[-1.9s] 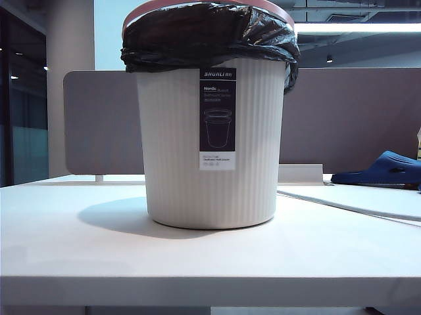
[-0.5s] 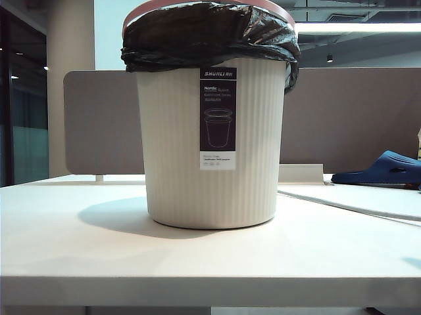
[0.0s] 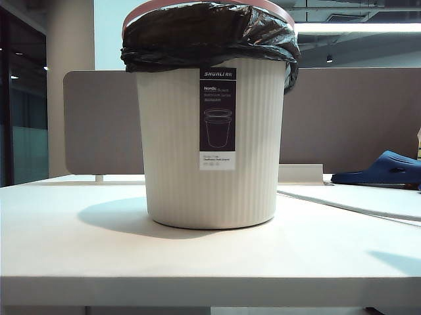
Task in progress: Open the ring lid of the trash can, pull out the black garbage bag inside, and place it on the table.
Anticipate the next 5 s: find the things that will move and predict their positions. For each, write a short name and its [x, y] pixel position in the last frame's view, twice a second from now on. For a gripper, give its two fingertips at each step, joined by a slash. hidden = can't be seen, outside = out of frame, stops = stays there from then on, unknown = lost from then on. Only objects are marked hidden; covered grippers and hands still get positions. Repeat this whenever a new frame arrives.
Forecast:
pink ring lid: [209, 16] [209, 16] [209, 16] [209, 16] [209, 16] [209, 16] [209, 16] [209, 16] [209, 15] [210, 11] [210, 6]
robot's right gripper: outside outside outside outside outside outside outside outside/[221, 5] outside outside outside

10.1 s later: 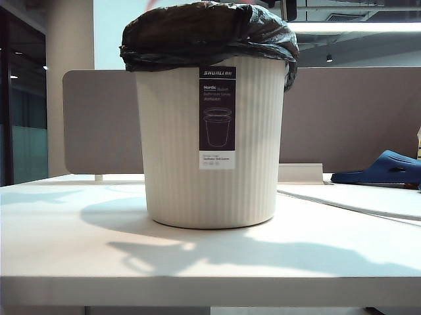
robot's left gripper: outside outside outside [113, 40]/[120, 32] [107, 7]/outside outside outside [70, 13]/outside [97, 62]/[107, 22] [137, 79]/[145, 38] [137, 79]/[144, 39]
robot's right gripper: outside outside outside outside outside/[304, 20] outside/[305, 22] outside/[308, 30] [293, 1]/[311, 35] [295, 6]/[313, 39] [296, 8]/[315, 40] [296, 24]/[316, 55]

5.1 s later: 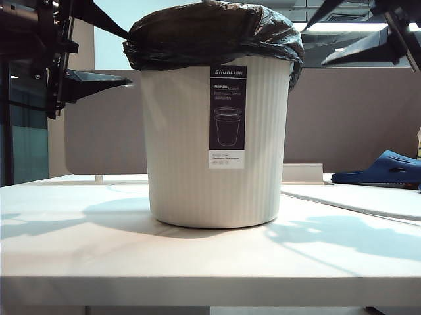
robot's left gripper: [136, 79]/[144, 39] [138, 81]/[144, 50] [139, 75]/[141, 66] [140, 71]/[140, 70] [139, 72]/[140, 70] [141, 71]/[141, 69] [141, 70]/[141, 68] stops
robot's right gripper: [297, 28]/[317, 60] [298, 35]/[318, 66] [298, 34]/[318, 66] [298, 34]/[318, 66] [292, 30]/[310, 65] [266, 21]/[283, 58] [258, 33]/[273, 66] [272, 14]/[277, 54] [267, 24]/[267, 67] [266, 24]/[266, 67] [268, 22]/[268, 63]

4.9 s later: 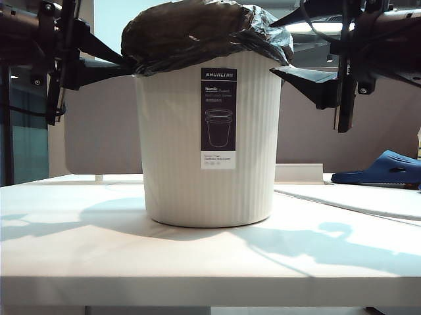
white ribbed trash can: [208, 118] [208, 118] [208, 118] [208, 118] [208, 118] [208, 118] [205, 117] [190, 113] [187, 112] stops
black garbage bag: [207, 38] [207, 38] [206, 36] [205, 32] [203, 27] [200, 17] [201, 11] [209, 10] [210, 9] stops
robot's left gripper: [144, 69]/[144, 67] [144, 68]/[144, 66] [144, 68]/[144, 66] [145, 68]/[145, 66] [140, 46]/[141, 44] [126, 7]/[127, 5] outside outside outside outside outside
robot's right gripper: [268, 25]/[268, 67] [263, 28]/[264, 68] [263, 50]/[263, 51] [258, 31]/[258, 33] [261, 1]/[261, 3] outside outside outside outside outside outside

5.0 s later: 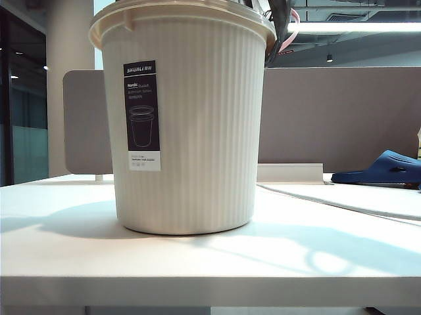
black garbage bag: [210, 7] [205, 4] [189, 2] [187, 1] hidden hidden hidden [272, 3] [280, 3] [306, 5] [391, 9]

